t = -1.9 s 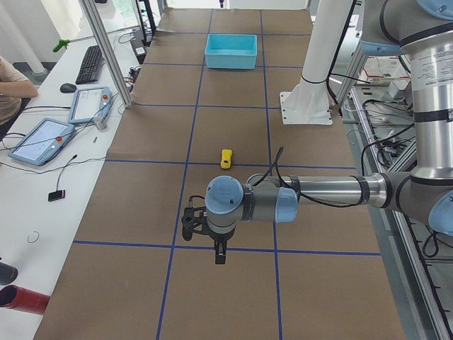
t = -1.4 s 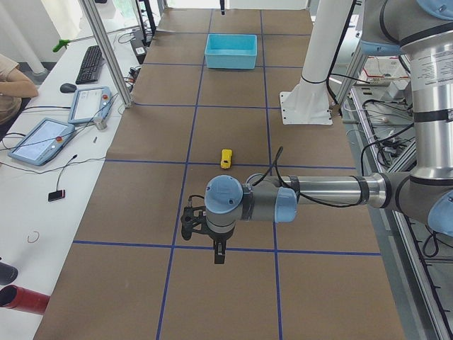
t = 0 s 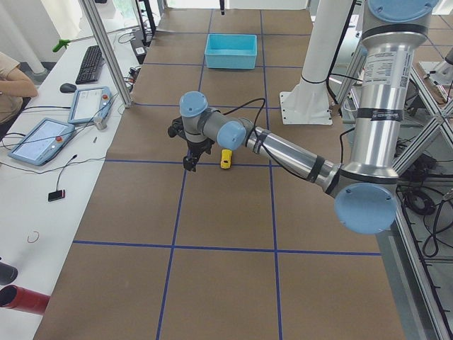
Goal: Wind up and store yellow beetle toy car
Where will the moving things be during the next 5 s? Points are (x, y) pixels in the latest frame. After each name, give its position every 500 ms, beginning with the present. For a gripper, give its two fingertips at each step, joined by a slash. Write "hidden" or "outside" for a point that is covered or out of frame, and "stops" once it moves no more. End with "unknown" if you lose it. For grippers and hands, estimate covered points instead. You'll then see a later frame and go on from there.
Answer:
yellow beetle toy car: (226, 159) (226, 159) (226, 159) (226, 159) (226, 159) (226, 159) (226, 157) (226, 155) (227, 153) (227, 147) (228, 143)
robot's left gripper: (194, 169)/(208, 153) (215, 138)/(231, 128) (222, 137)/(241, 134) (218, 143)/(236, 145) (215, 147)/(233, 150) (215, 152)/(232, 154) (218, 153)/(234, 155) (219, 154)/(233, 156) (222, 150)/(232, 151) (225, 140)/(234, 141) (224, 138)/(233, 140)
robot's right gripper: (225, 16)/(225, 10) (224, 16)/(225, 10) (224, 16)/(224, 9) (225, 16)/(225, 9) (225, 16)/(225, 9) (225, 16)/(225, 9) (225, 16)/(225, 9) (225, 17)/(225, 11) (226, 25)/(224, 20) (228, 21)/(226, 16) (227, 15)/(227, 9)

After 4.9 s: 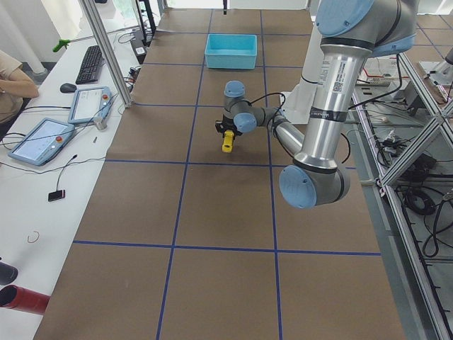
yellow beetle toy car: (228, 142) (229, 147) (229, 150) (229, 153) (229, 156) (231, 158) (231, 160) (231, 162) (231, 164) stops
robot's left gripper: (224, 137)/(233, 139) (224, 142)/(234, 144) (225, 145)/(234, 146) (225, 149)/(234, 149) (225, 151)/(235, 152) (226, 153)/(236, 154) (227, 155)/(237, 156) (227, 155)/(236, 156) (226, 160)/(236, 161) stops
robot's right gripper: (227, 16)/(227, 11) (229, 9)/(230, 4) (229, 8)/(230, 2) (229, 6)/(230, 1) stops

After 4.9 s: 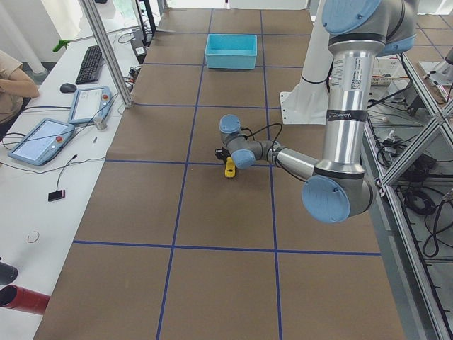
yellow beetle toy car: (230, 167) (230, 170) (230, 172) (230, 173) (230, 175) (231, 176) (232, 169) (236, 140) (242, 95) (245, 74) (245, 74)
robot's left gripper: (226, 162)/(236, 163) (226, 165)/(235, 166) (226, 168)/(236, 168) (226, 168)/(236, 168) (227, 169)/(236, 170) (227, 171)/(237, 172) (226, 171)/(237, 172) (214, 171)/(233, 172) (192, 195)/(212, 189) (179, 224)/(196, 207) (183, 242)/(193, 218)

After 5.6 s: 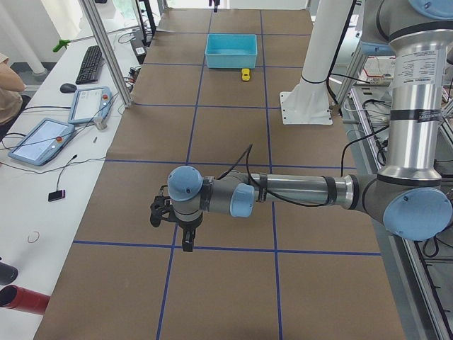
robot's left gripper: (190, 246)/(193, 221) (198, 251)/(200, 225) stops
robot's right gripper: (217, 14)/(213, 8) (230, 31)/(220, 27) (241, 37)/(227, 36) (246, 51)/(232, 50) (250, 60)/(236, 60) (254, 66)/(240, 66) (255, 70)/(241, 70) (254, 71)/(241, 71) (254, 72)/(241, 72) (255, 73)/(241, 73) (253, 76)/(242, 76)

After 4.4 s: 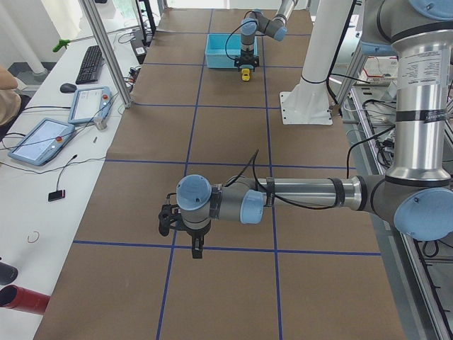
yellow beetle toy car: (246, 74) (245, 72) (244, 70) (240, 64) (230, 48) (227, 45) (225, 43) (224, 44) (227, 51) hidden hidden
robot's right gripper: (254, 73)/(241, 73) (254, 75)/(241, 75) (251, 77)/(244, 77) (246, 69)/(239, 68) (234, 50)/(227, 49) (230, 35)/(222, 35) (228, 41)/(222, 41) (228, 49)/(222, 49) (233, 55)/(227, 55) (236, 57)/(230, 57) (240, 57)/(230, 57)

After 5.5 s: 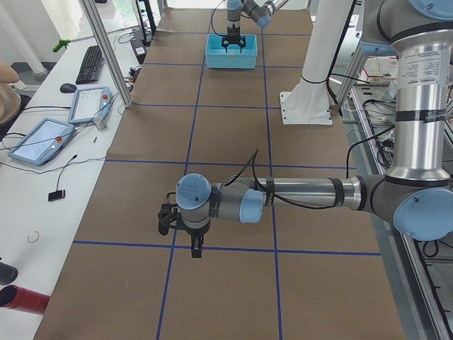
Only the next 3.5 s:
robot's right gripper: (242, 54)/(228, 54) (231, 33)/(218, 30) (222, 13)/(213, 7) (217, 8)/(216, 1) (225, 8)/(225, 2) (225, 10)/(225, 4) stops

